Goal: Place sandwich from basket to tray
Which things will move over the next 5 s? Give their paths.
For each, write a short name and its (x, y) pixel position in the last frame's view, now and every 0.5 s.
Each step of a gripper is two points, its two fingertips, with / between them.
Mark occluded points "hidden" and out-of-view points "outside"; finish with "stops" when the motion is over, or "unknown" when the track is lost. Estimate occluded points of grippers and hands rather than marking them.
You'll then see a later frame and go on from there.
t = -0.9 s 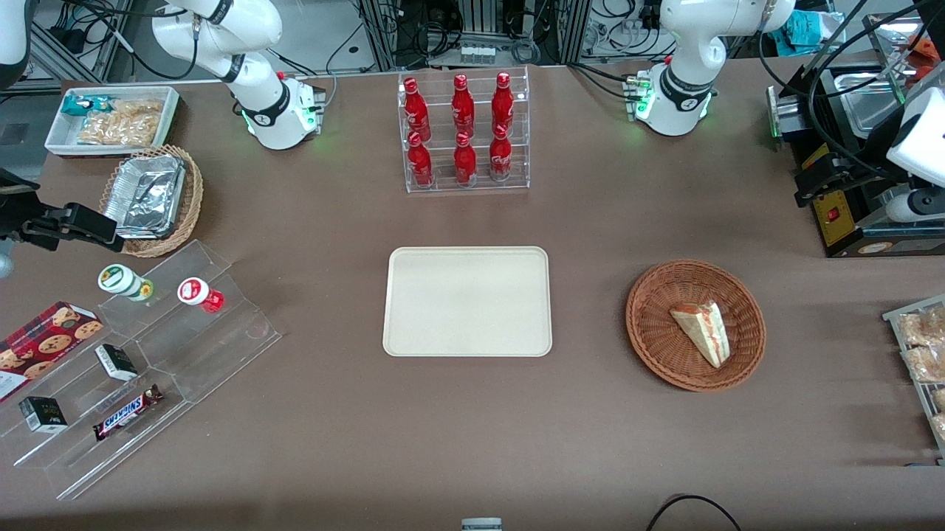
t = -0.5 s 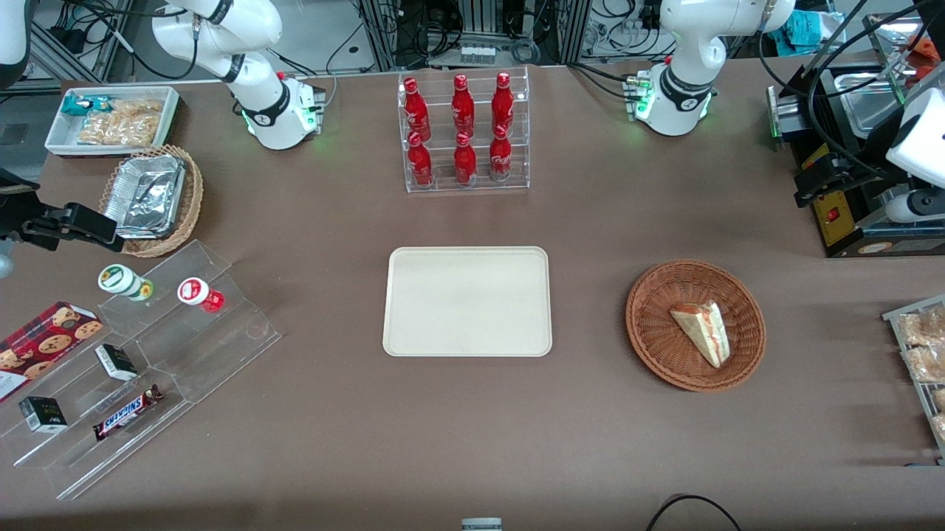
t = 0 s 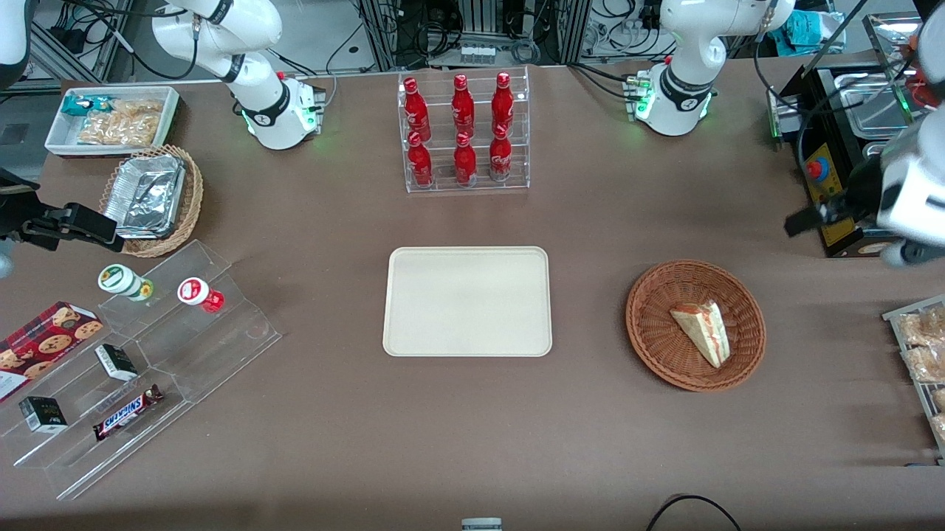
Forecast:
wrapped triangular sandwich: (704, 330) (704, 330) (704, 330) (704, 330) (701, 334) (644, 334) (556, 318) (493, 304) (475, 302) stops
gripper: (791, 228)/(846, 208) (736, 305)/(770, 274) (710, 329)/(740, 300) (696, 327)/(724, 300) (697, 323)/(709, 311) (648, 324)/(657, 319) (531, 291)/(544, 288) (482, 287)/(493, 285) (469, 289)/(482, 288) (474, 289)/(514, 282) (592, 251)/(645, 244)

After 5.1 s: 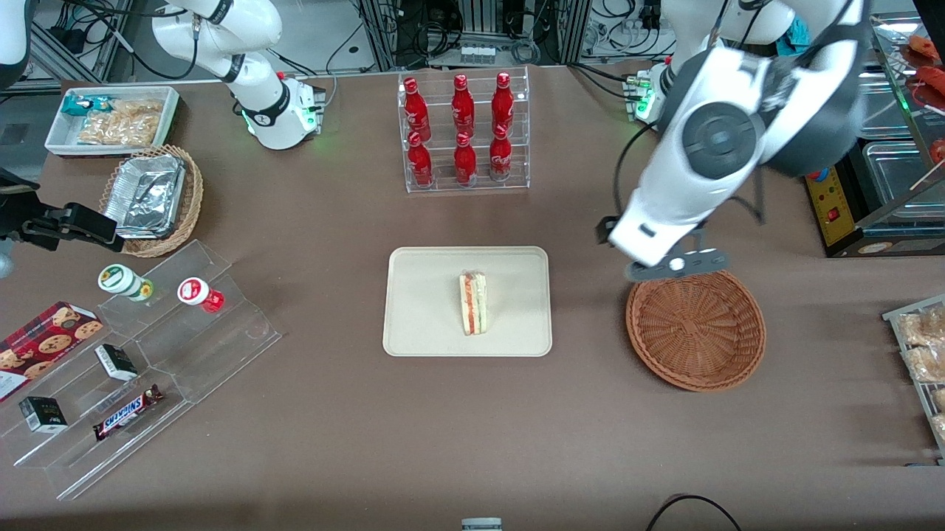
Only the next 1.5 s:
gripper: (614, 243)/(667, 235) (700, 229)/(755, 220) (758, 224)/(814, 216) (771, 224)/(828, 215)

